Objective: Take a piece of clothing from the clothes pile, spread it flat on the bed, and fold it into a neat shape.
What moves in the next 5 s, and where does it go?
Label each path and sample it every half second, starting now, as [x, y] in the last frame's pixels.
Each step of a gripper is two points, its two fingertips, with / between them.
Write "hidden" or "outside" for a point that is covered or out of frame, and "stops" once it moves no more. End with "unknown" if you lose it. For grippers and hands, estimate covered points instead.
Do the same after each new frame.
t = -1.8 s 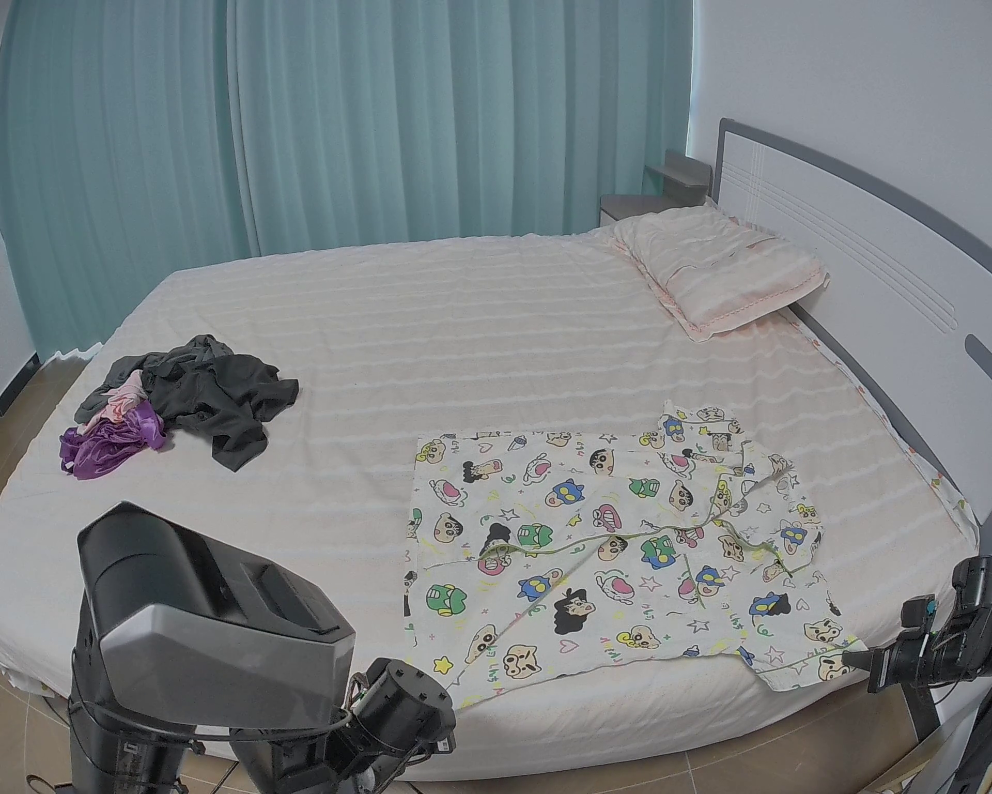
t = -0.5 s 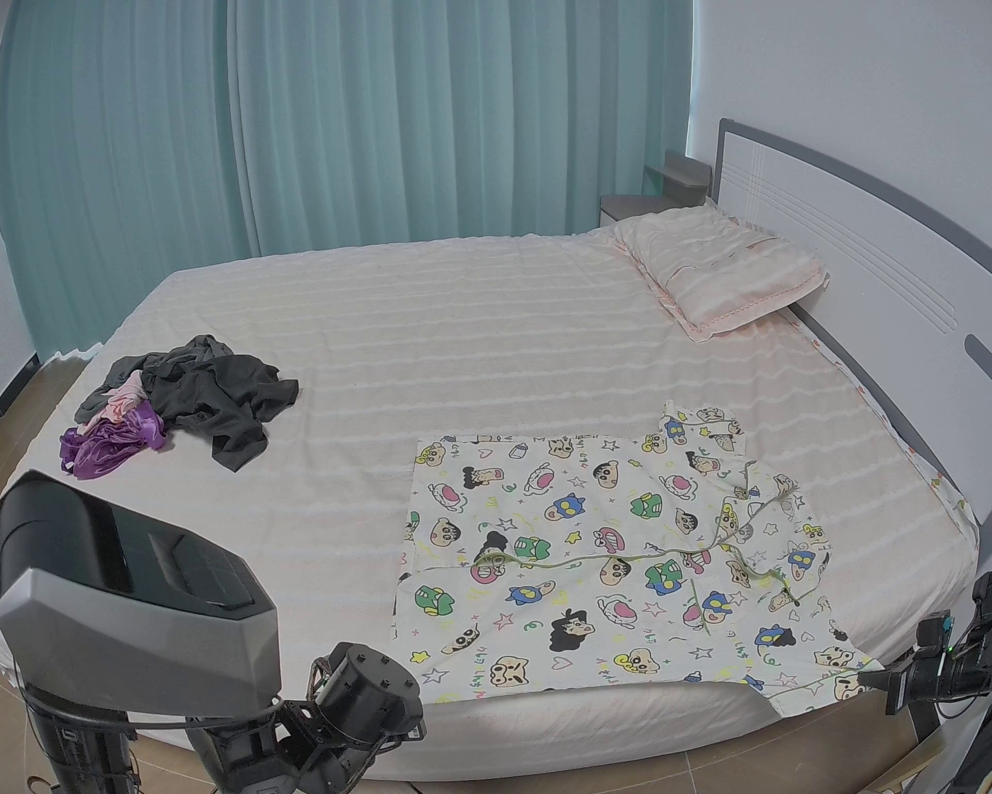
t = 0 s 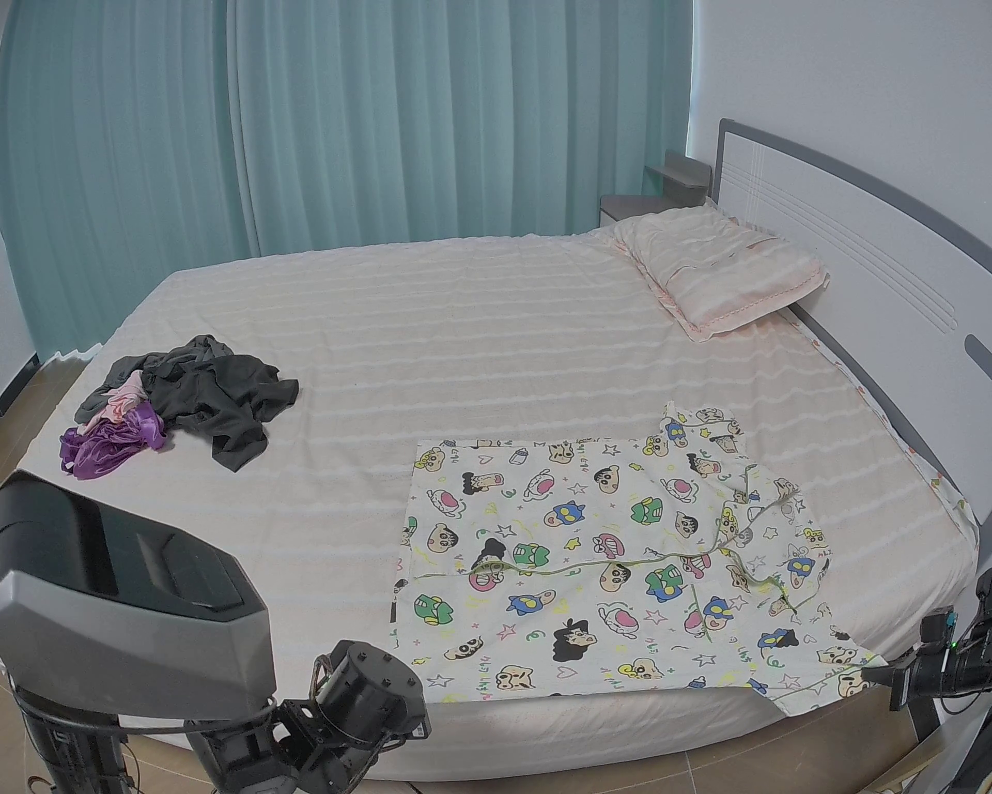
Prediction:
white cartoon-print shirt: [617, 564] [617, 552] [614, 538] [613, 532] stops
robot's left gripper: [391, 686]/[395, 686] [393, 621]/[397, 620] [398, 579]/[401, 577] [396, 558]/[399, 556] [403, 556]/[406, 554] [410, 557]/[412, 555] [381, 580]/[436, 542] [346, 597]/[397, 543] [346, 610]/[389, 543] [352, 637]/[396, 574] [353, 644]/[399, 583]
robot's right gripper: [864, 673]/[866, 671] [852, 615]/[854, 614] [843, 547]/[845, 547] [821, 512]/[823, 513] [808, 505]/[810, 505] [796, 509]/[798, 510] [778, 502]/[812, 526] [783, 479]/[812, 530] [754, 490]/[787, 539] [756, 510]/[789, 557] [751, 514]/[785, 558]

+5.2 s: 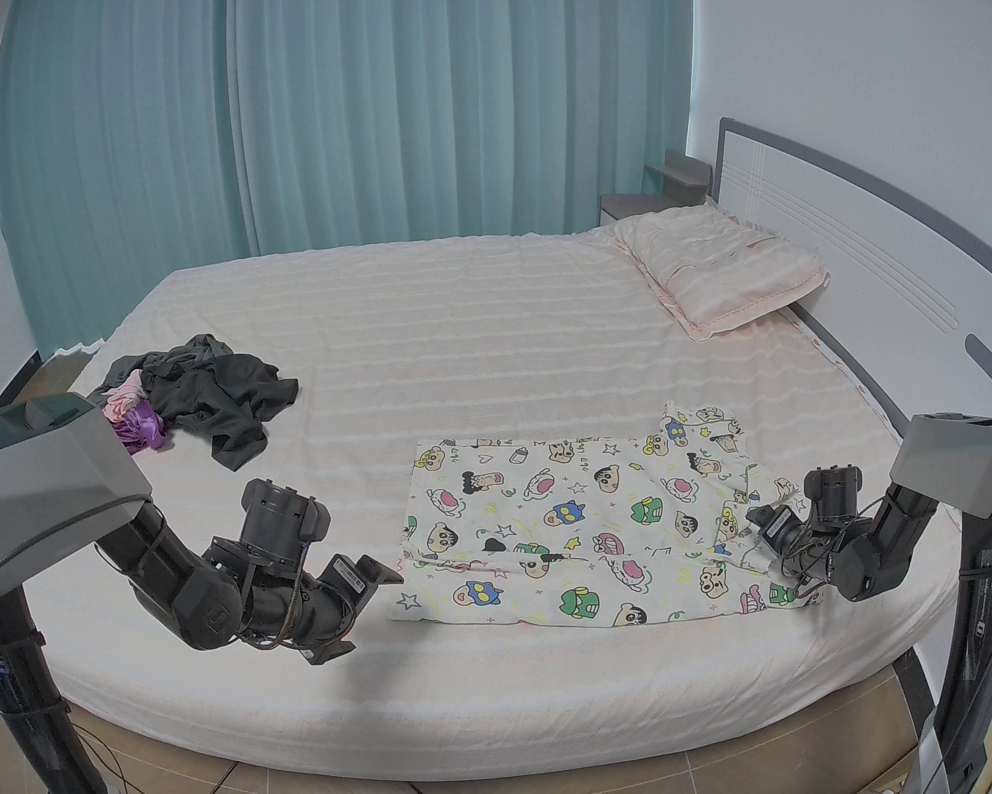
robot's right gripper: [751, 517]/[785, 558] [771, 541]/[773, 544] [783, 525]/[785, 528] [787, 519]/[789, 522] [788, 501]/[790, 504] [766, 499]/[807, 541] [746, 515]/[788, 555] [746, 516]/[788, 553] [771, 531]/[773, 533] [788, 523]/[790, 525] [798, 529]/[800, 531]

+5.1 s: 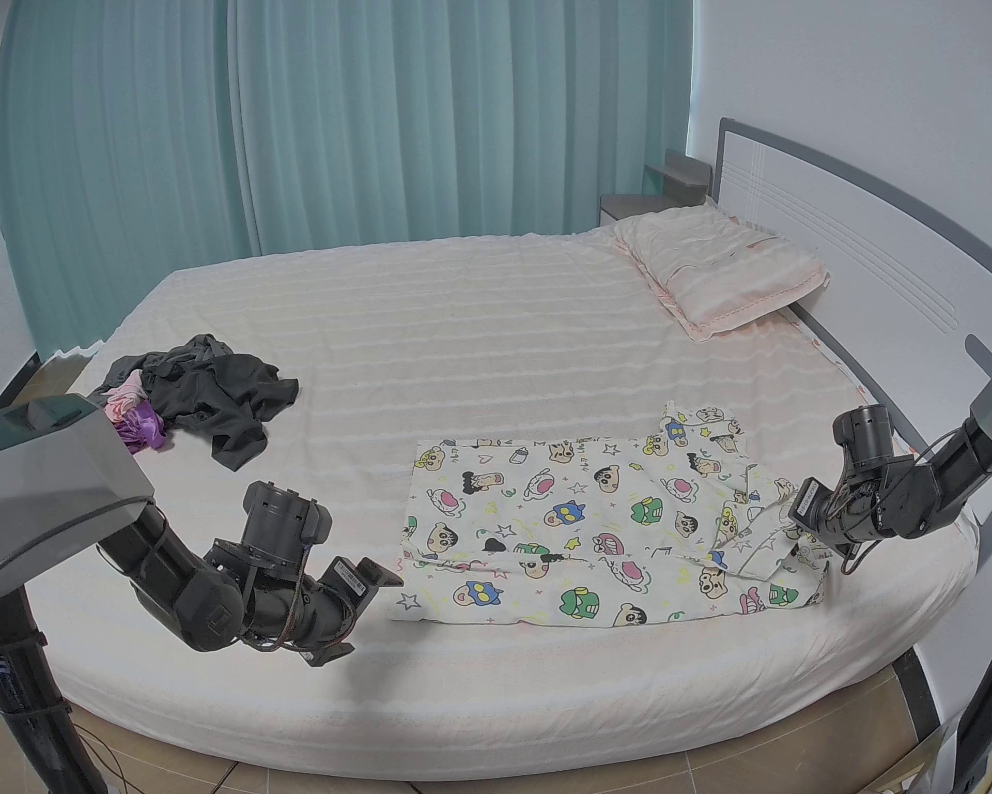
white cartoon-print shirt: [611, 527] [611, 528] [611, 529] [611, 529] [611, 529] [611, 529] [611, 528] [611, 527] [602, 534] [587, 545] [572, 556]
robot's left gripper: [353, 646]/[399, 585] [353, 647]/[400, 586] [354, 648]/[401, 587] [354, 649]/[401, 589] [355, 649]/[402, 589] [355, 649]/[402, 588] [362, 630]/[404, 567] [358, 636]/[405, 578] [358, 631]/[405, 572] [361, 628]/[407, 567] [376, 640]/[425, 581]
robot's right gripper: [800, 524]/[802, 526] [801, 519]/[804, 520] [806, 552]/[809, 553] [760, 558]/[820, 583] [678, 537]/[737, 564] [630, 556]/[689, 579] [633, 541]/[692, 563] [627, 535]/[687, 557] [649, 548]/[710, 571] [670, 543]/[728, 567] [675, 539]/[733, 564]

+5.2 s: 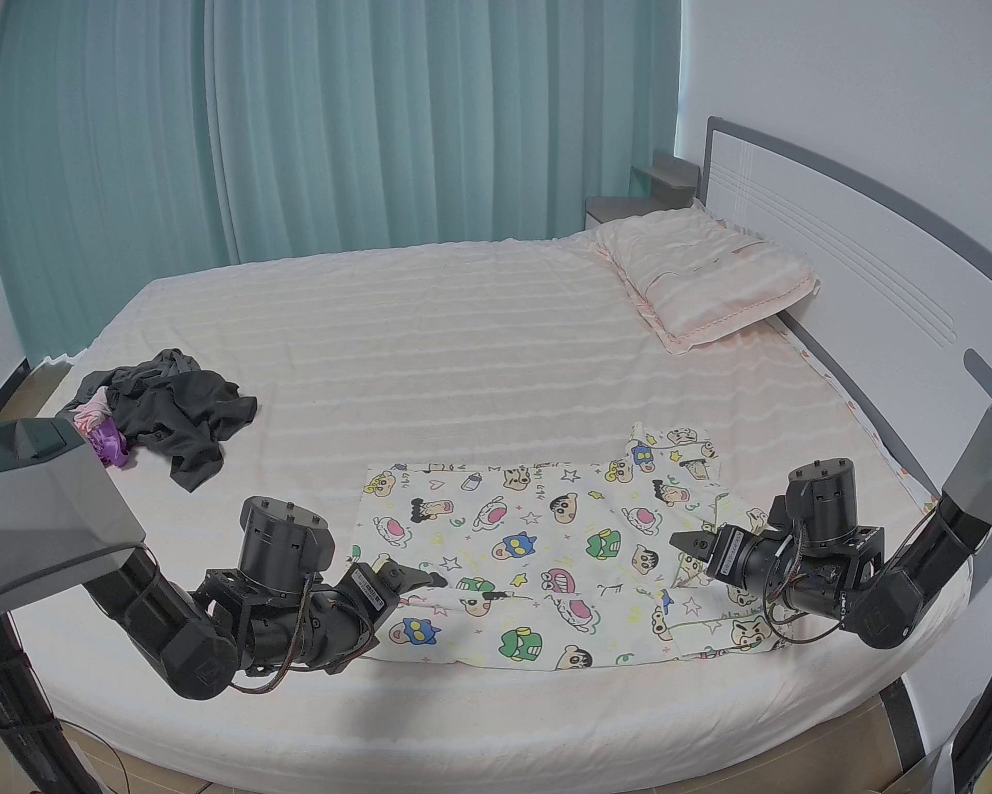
white cartoon-print shirt: [566, 560] [557, 564] [547, 568] [546, 569] [546, 569] [546, 562] [547, 547] [561, 544] [579, 548] stops
robot's left gripper: [376, 639]/[426, 580] [334, 604]/[396, 559] [343, 618]/[409, 587] [352, 596]/[413, 564] [341, 554]/[393, 513] [322, 591]/[381, 552] [322, 582]/[381, 542] [321, 579]/[379, 541] [349, 591]/[413, 588] [358, 605]/[419, 606] [376, 622]/[379, 622]
robot's right gripper: [676, 539]/[733, 564] [674, 556]/[734, 575] [667, 568]/[728, 584] [665, 571]/[727, 586] [665, 574]/[727, 589] [662, 578]/[724, 592] [662, 578]/[724, 592] [661, 579]/[724, 593] [660, 587]/[723, 600] stops

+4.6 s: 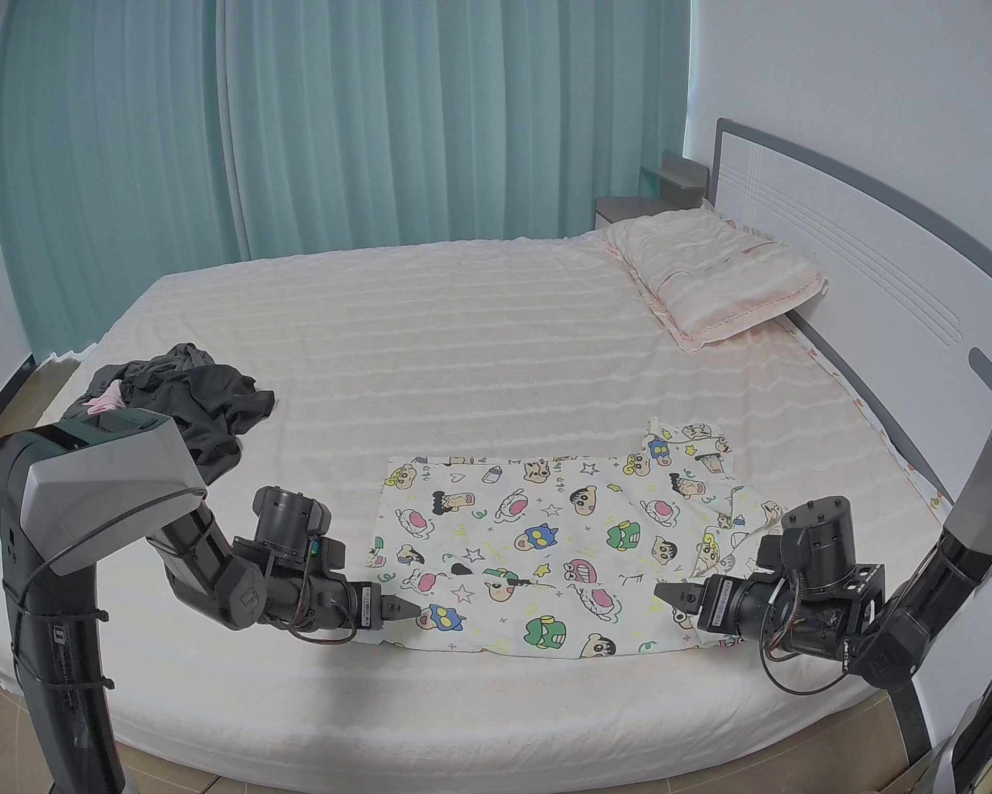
robot's left gripper: [358, 611]/[416, 612] [374, 626]/[377, 626] [364, 648]/[367, 648] [334, 635]/[399, 637] [352, 610]/[414, 607] [356, 621]/[400, 620] [370, 634]/[373, 634] [361, 638]/[380, 638] [339, 632]/[402, 630] [333, 630]/[395, 627] [330, 635]/[393, 632]
robot's right gripper: [660, 588]/[723, 600] [660, 588]/[722, 600] [660, 589]/[722, 601] [660, 588]/[723, 601] [660, 590]/[722, 601] [660, 590]/[723, 602] [728, 559]/[782, 572] [752, 568]/[800, 580] [746, 589]/[788, 589] [762, 588]/[763, 588] [766, 562]/[768, 562]

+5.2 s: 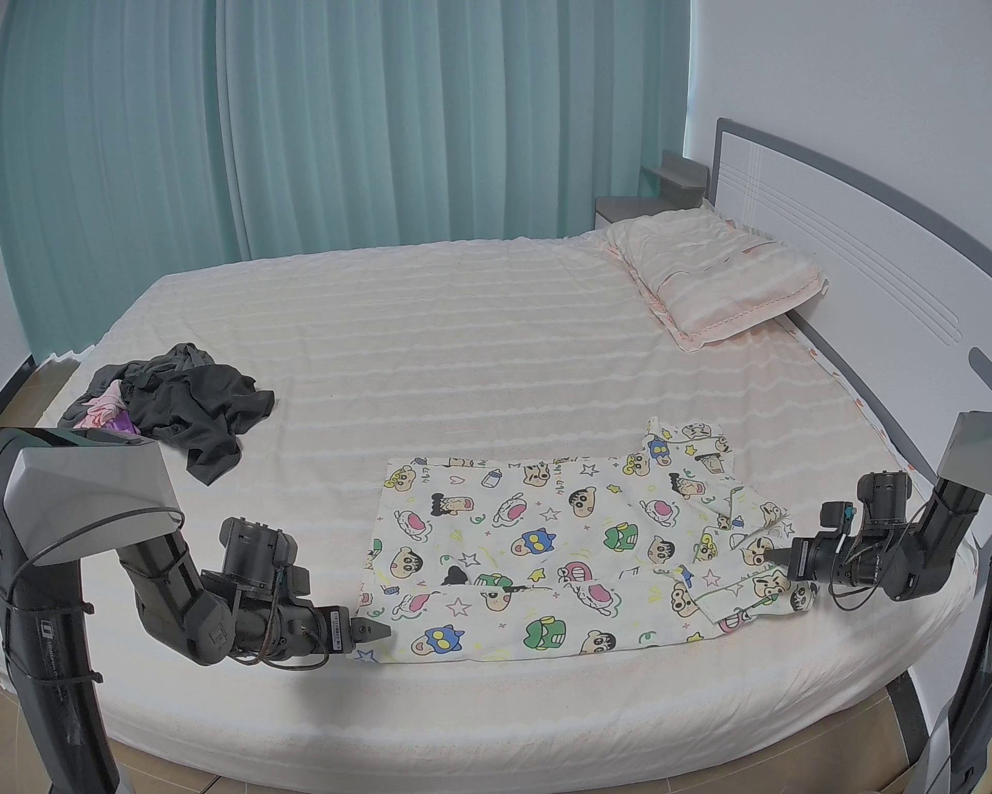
white cartoon-print shirt: [581, 551] [581, 554] [581, 567] [580, 580] [570, 590] [545, 596] [527, 601] [514, 605] [508, 610] [508, 617] [508, 622]
robot's left gripper: [324, 635]/[385, 631] [308, 629]/[368, 621] [313, 599]/[366, 570] [307, 594]/[358, 561] [312, 600]/[364, 568] [314, 601]/[365, 565] [321, 597]/[373, 563] [317, 570]/[367, 527] [313, 551]/[363, 505] [291, 508]/[343, 463] [285, 517]/[333, 481]
robot's right gripper: [766, 554]/[768, 554] [750, 550]/[789, 552] [751, 531]/[796, 543] [748, 529]/[794, 539] [746, 531]/[792, 541] [739, 537]/[787, 545] [733, 543]/[782, 550] [730, 544]/[779, 550] stops

